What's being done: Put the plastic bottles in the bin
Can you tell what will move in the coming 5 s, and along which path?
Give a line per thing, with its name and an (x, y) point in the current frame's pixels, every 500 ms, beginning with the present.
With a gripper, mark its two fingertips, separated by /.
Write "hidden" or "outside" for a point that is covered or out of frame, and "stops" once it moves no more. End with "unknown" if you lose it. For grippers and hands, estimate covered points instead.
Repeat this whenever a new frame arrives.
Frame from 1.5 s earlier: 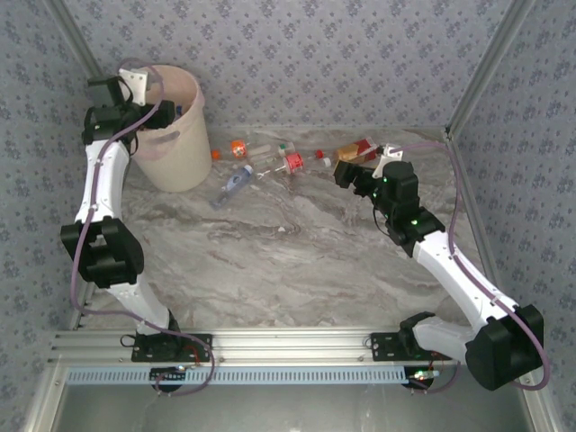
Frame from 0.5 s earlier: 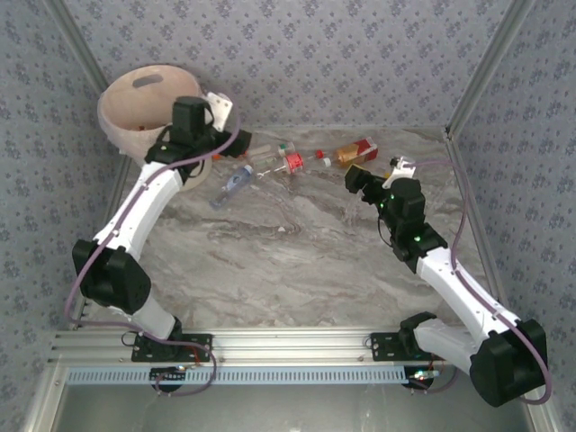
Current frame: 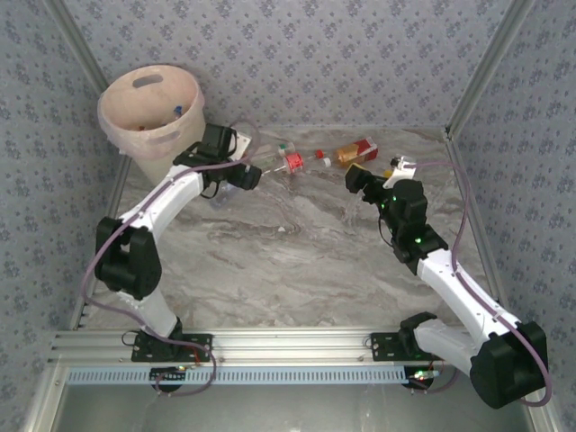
clear bottle with blue label: (231, 186) (231, 186) (231, 186) (231, 186) (229, 189) (230, 171) (232, 133) (198, 99) (165, 76) (165, 84) (165, 93)
robot's left gripper: (233, 161)/(260, 173) (227, 178)/(252, 190) (226, 186)/(244, 195) (231, 185)/(242, 191) (227, 189)/(239, 194) (231, 172)/(245, 177) (236, 132)/(250, 138) (212, 92)/(230, 95) (159, 74)/(178, 71) (149, 77)/(166, 72) (140, 74)/(160, 60)
robot's right gripper: (358, 163)/(388, 170) (359, 164)/(389, 172) (360, 165)/(390, 173) (349, 169)/(379, 172) (316, 178)/(347, 170) (313, 176)/(343, 168) (313, 172)/(343, 163) stops

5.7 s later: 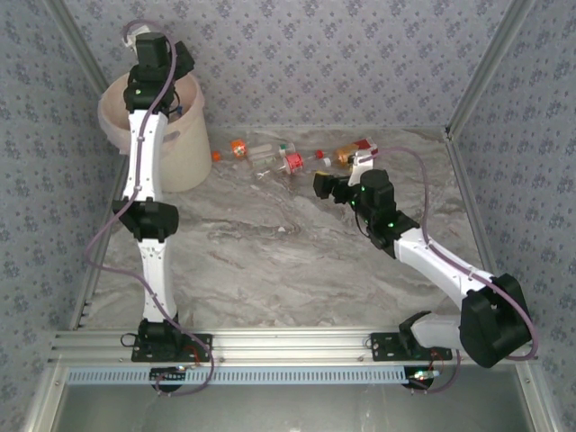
amber tea bottle with white cap: (353, 153) (353, 153) (353, 153) (353, 153) (352, 154) (350, 159) (346, 171) (336, 188) (318, 197) (309, 196) (306, 196)
robot's left gripper: (154, 65)/(182, 48) (188, 61)/(219, 51) (217, 115)/(243, 108) (219, 148)/(242, 139) (215, 152)/(239, 142) (218, 155)/(241, 145) (225, 162)/(247, 153) (261, 186)/(281, 182) (297, 199)/(311, 201) (303, 198)/(315, 202) (307, 199)/(313, 202)
robot's right gripper: (322, 170)/(353, 168) (351, 163)/(380, 172) (363, 151)/(385, 169) (365, 134)/(380, 156) (361, 133)/(380, 152) (358, 140)/(375, 154) (357, 153)/(375, 168) (339, 174)/(359, 185) (316, 169)/(334, 176) (305, 168)/(322, 174) (304, 168)/(321, 173)

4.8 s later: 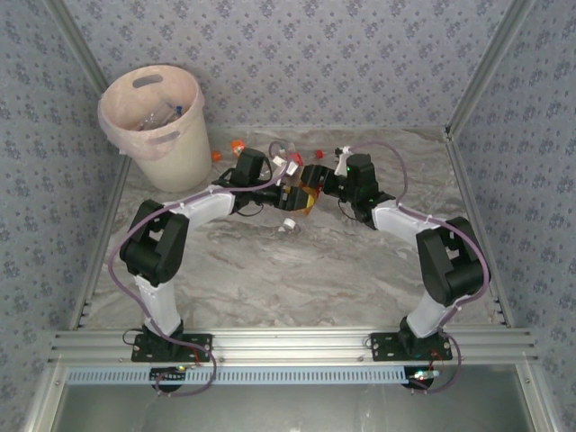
amber tea bottle with white cap: (306, 197) (306, 194) (300, 188) (289, 175) (257, 139) (208, 99) (156, 79) (117, 77) (131, 104) (137, 111) (137, 111)
robot's left gripper: (306, 200)/(314, 203) (308, 196)/(315, 200) (300, 190)/(310, 194) (288, 183)/(299, 186) (262, 146)/(274, 149) (215, 101)/(232, 103) (136, 79)/(158, 79) (113, 75)/(136, 80) (103, 76)/(138, 86) (107, 74)/(144, 79) (146, 78)/(179, 76)
robot's right gripper: (304, 168)/(321, 174) (307, 165)/(324, 170) (332, 154)/(353, 162) (349, 164)/(369, 177) (350, 164)/(371, 176) (346, 161)/(364, 175) (345, 154)/(359, 168) (345, 154)/(360, 168) (344, 153)/(359, 168) (343, 154)/(358, 169) (345, 156)/(362, 171)

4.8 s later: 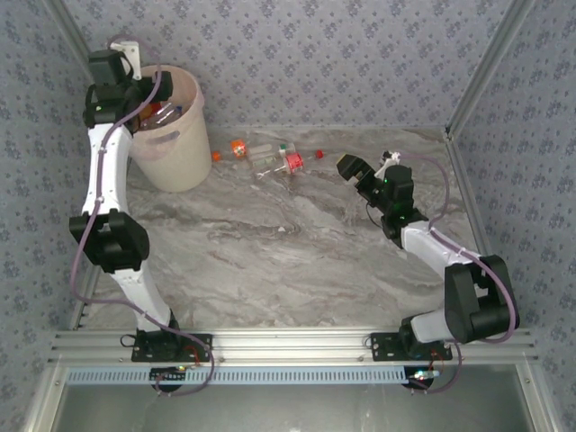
clear cola bottle with red label: (288, 165) (288, 165) (288, 165) (288, 165) (288, 165) (294, 175) (292, 172) (293, 174) (283, 176) (260, 146) (211, 90)
robot's left gripper: (132, 73)/(167, 74) (179, 91)/(211, 91) (259, 120)/(283, 135) (277, 148)/(296, 163) (284, 157)/(300, 172) (287, 172)/(301, 186) (286, 172)/(299, 183) (288, 176)/(297, 184) (280, 187)/(290, 193) (258, 159)/(269, 163) (211, 101)/(226, 105)
robot's right gripper: (343, 156)/(360, 171) (347, 156)/(366, 169) (349, 157)/(369, 169) (352, 161)/(376, 169) (354, 164)/(380, 171) (358, 169)/(384, 178) (360, 168)/(386, 177) (360, 168)/(387, 177) (358, 167)/(384, 174) (323, 170)/(348, 170) (311, 166)/(337, 161)

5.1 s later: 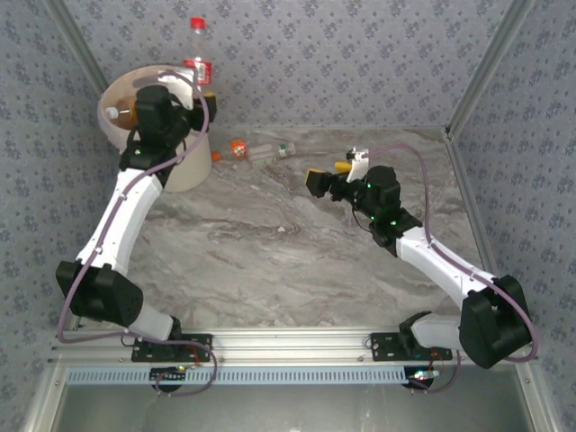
clear cola bottle with red label: (200, 77) (159, 62) (145, 64) (156, 99) stops
robot's left gripper: (199, 90)/(215, 93) (153, 68)/(170, 70) (146, 75)/(163, 74) (131, 89)/(161, 79) (133, 80)/(165, 69) (211, 82)/(244, 84) (255, 112)/(279, 124) (268, 131)/(286, 148) (275, 142)/(289, 160) (280, 150)/(292, 166) (275, 163)/(292, 181)
robot's right gripper: (311, 167)/(337, 162) (312, 168)/(339, 163) (312, 170)/(340, 165) (312, 170)/(340, 165) (312, 171)/(340, 166) (316, 171)/(345, 167) (334, 169)/(364, 169) (340, 169)/(370, 172) stops

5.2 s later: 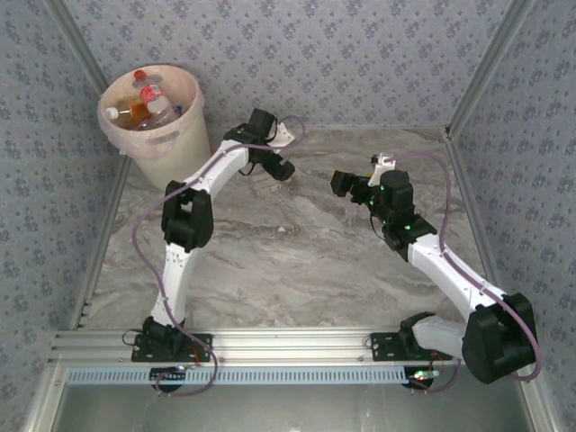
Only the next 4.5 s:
clear square bottle with green label: (273, 157) (275, 165) (269, 159) (255, 142) (222, 102) (182, 58) (163, 49) (166, 86) hidden hidden
robot's left gripper: (276, 152)/(294, 170) (275, 172)/(287, 188) (272, 171)/(281, 181) (255, 144)/(267, 150) (238, 99)/(253, 103) (179, 60)/(197, 56) (160, 52)/(176, 45) (160, 81)/(184, 66) (169, 76)/(196, 60) (185, 74)/(210, 61)
robot's right gripper: (340, 169)/(369, 173) (340, 169)/(369, 173) (339, 170)/(368, 173) (315, 174)/(344, 169) (294, 185)/(323, 173) (295, 186)/(326, 173) (296, 186)/(327, 173) (297, 188)/(328, 174) stops

